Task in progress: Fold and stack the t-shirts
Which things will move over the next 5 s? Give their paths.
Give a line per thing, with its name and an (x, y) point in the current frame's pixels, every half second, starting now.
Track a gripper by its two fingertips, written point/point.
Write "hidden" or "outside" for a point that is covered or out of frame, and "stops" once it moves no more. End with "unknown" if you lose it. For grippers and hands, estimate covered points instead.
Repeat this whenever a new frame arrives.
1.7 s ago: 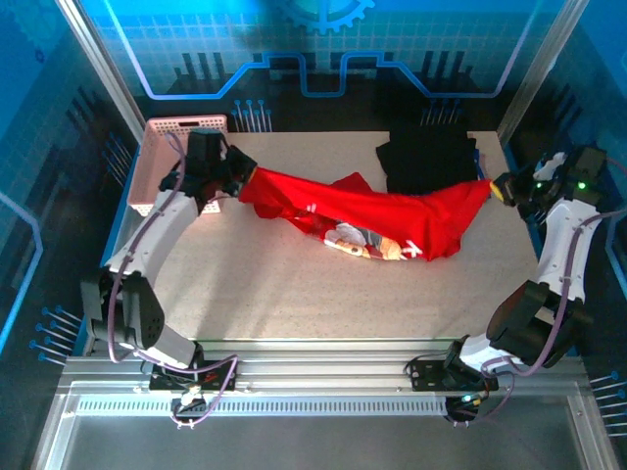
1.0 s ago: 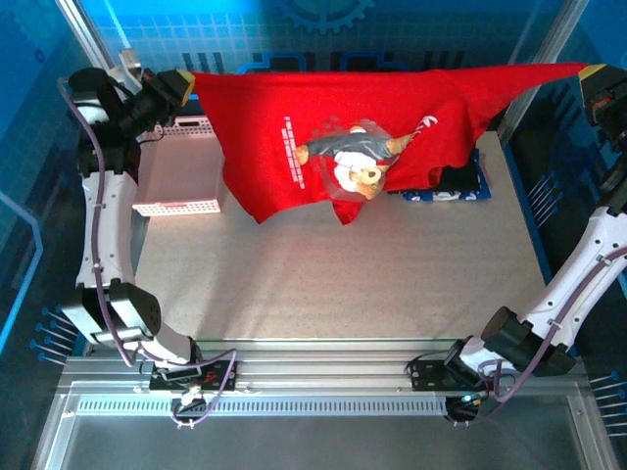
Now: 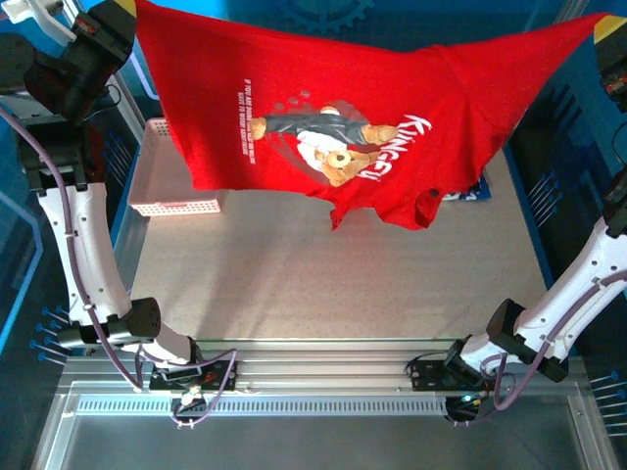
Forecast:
red t-shirt with bear print: (350, 114) (340, 142) (333, 109) (330, 117) (330, 183) (330, 217) (329, 224) stops
robot's left gripper: outside (161, 4)/(161, 4) (194, 4)/(194, 4) (178, 11)/(178, 11) (228, 233)/(228, 233) (210, 277)/(212, 274) (187, 271)/(204, 239) (197, 289)/(211, 262) (201, 292)/(211, 270) (207, 287)/(208, 286) (209, 285)/(209, 284)
robot's right gripper: (604, 24)/(604, 24) (538, 31)/(538, 31) (498, 12)/(498, 12) (529, 21)/(529, 22) (463, 237)/(463, 237) (451, 295)/(452, 297) (446, 276)/(457, 298) (420, 296)/(434, 314) (421, 299)/(432, 312) (420, 302)/(427, 310) (430, 296)/(431, 297)

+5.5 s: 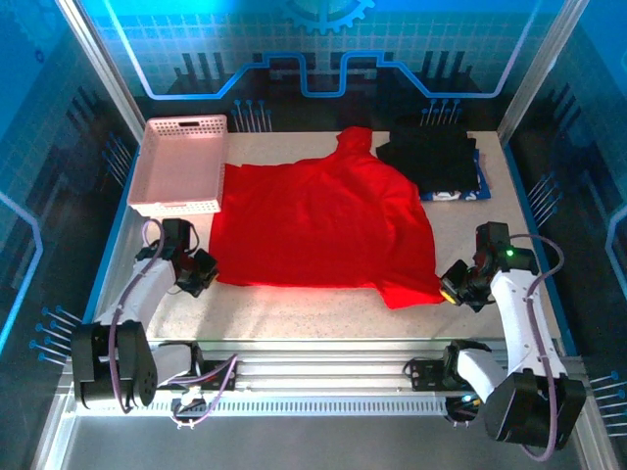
red t-shirt with bear print: (330, 225) (329, 217) (329, 211) (327, 207) (324, 204) stops
robot's left gripper: (214, 277)/(214, 276) (212, 266)/(213, 265) (220, 234)/(220, 234) (216, 230)/(216, 229) (206, 238)/(207, 238) (208, 242)/(211, 239) (202, 235)/(219, 211) (214, 273)/(226, 254) (215, 274)/(224, 258) (216, 272)/(217, 270) (217, 271)/(217, 270)
robot's right gripper: (446, 294)/(446, 294) (436, 254)/(437, 255) (418, 208)/(419, 208) (416, 200)/(417, 200) (413, 187)/(414, 187) (405, 183)/(407, 184) (410, 180)/(425, 193) (406, 224)/(418, 237) (409, 225)/(421, 238) (411, 234)/(422, 249) (416, 234)/(417, 235)

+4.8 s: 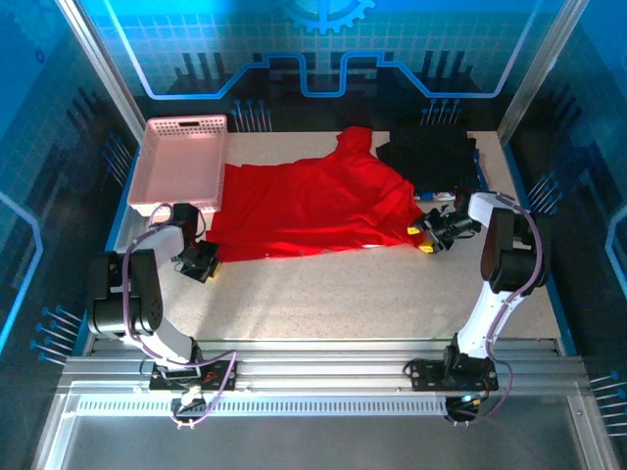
red t-shirt with bear print: (323, 203) (325, 206) (329, 212) (330, 215) (330, 218) (329, 221) (327, 224) (327, 226) stops
robot's left gripper: (217, 271)/(217, 270) (216, 271)/(216, 271) (214, 273)/(214, 273) (200, 296)/(200, 295) (218, 279)/(226, 264) (224, 268)/(225, 268) (215, 289)/(215, 289) (209, 307)/(215, 295) (208, 298)/(218, 284) (225, 285)/(239, 271) (273, 258)/(292, 248)
robot's right gripper: (410, 233)/(419, 246) (425, 234)/(426, 235) (442, 264)/(443, 264) (445, 273)/(447, 275) (418, 245)/(437, 257) (409, 239)/(428, 252) (385, 247)/(404, 258) (378, 254)/(390, 259) (362, 234)/(364, 235) (358, 215)/(373, 217) (397, 248)/(398, 248)

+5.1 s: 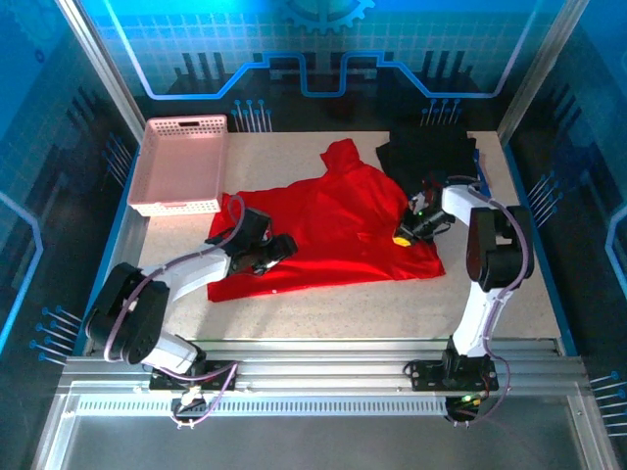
red t-shirt with bear print: (328, 230) (328, 230) (327, 229) (334, 237) (340, 248) (341, 258) stops
robot's left gripper: (275, 260)/(293, 250) (275, 269)/(292, 258) (273, 270)/(290, 258) (245, 276)/(264, 262) (258, 285)/(277, 273) (238, 305)/(261, 288) (225, 236)/(246, 218) (230, 218)/(248, 206) (225, 215)/(241, 205) (227, 216)/(234, 211) (232, 218)/(232, 218)
robot's right gripper: (395, 241)/(396, 242) (387, 208)/(394, 214) (390, 197)/(401, 205) (404, 249)/(414, 256) (433, 285)/(445, 295) (430, 271)/(447, 284) (389, 174)/(406, 179) (364, 163)/(380, 167) (363, 168)/(379, 172) (364, 159)/(380, 164) (360, 163)/(376, 167)

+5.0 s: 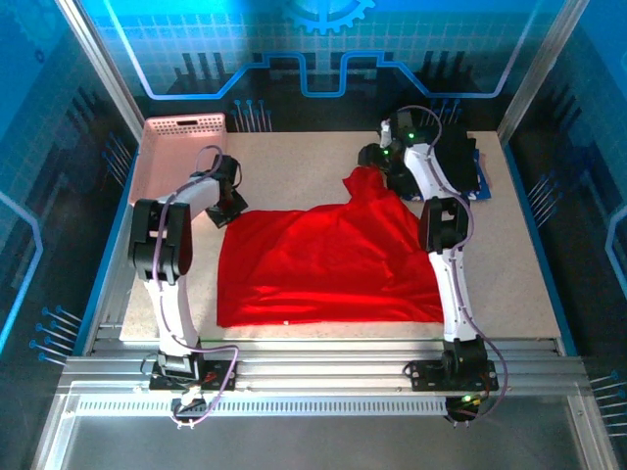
red t-shirt with bear print: (341, 258) (341, 257) (341, 253) (342, 244) (342, 245) (344, 253) (346, 261) (347, 263) stops
robot's left gripper: (232, 218)/(232, 218) (234, 214)/(234, 213) (232, 205)/(232, 205) (229, 207)/(230, 207) (224, 207)/(224, 206) (223, 218)/(223, 218) (215, 238)/(216, 238) (216, 249)/(216, 249) (219, 265)/(219, 265) (212, 283)/(227, 271) (259, 231)/(278, 220)
robot's right gripper: (360, 163)/(376, 167) (364, 165)/(369, 165) (368, 155)/(369, 155) (372, 125)/(372, 125) (373, 129)/(373, 129) (388, 154)/(388, 154) (434, 199)/(435, 199) (438, 224)/(438, 224) (439, 239)/(439, 239) (440, 254)/(453, 262) (407, 206)/(422, 212)

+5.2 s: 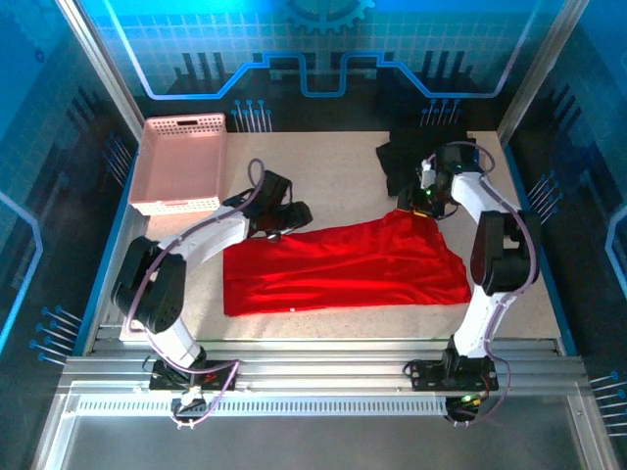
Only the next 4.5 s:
robot's left gripper: (287, 228)/(306, 219) (303, 225)/(323, 218) (297, 224)/(317, 217) (293, 227)/(314, 220) (292, 231)/(312, 224) (289, 239)/(310, 233) (290, 250)/(309, 244) (287, 246)/(306, 239) (288, 232)/(307, 224) (321, 214)/(338, 207)
robot's right gripper: (399, 207)/(414, 212) (399, 213)/(411, 215) (403, 217)/(410, 218) (407, 219)/(407, 219) (407, 219)/(407, 219) (394, 246)/(395, 246) (373, 281)/(374, 282) (389, 253)/(404, 257) (414, 273)/(422, 277) (421, 275)/(429, 280)

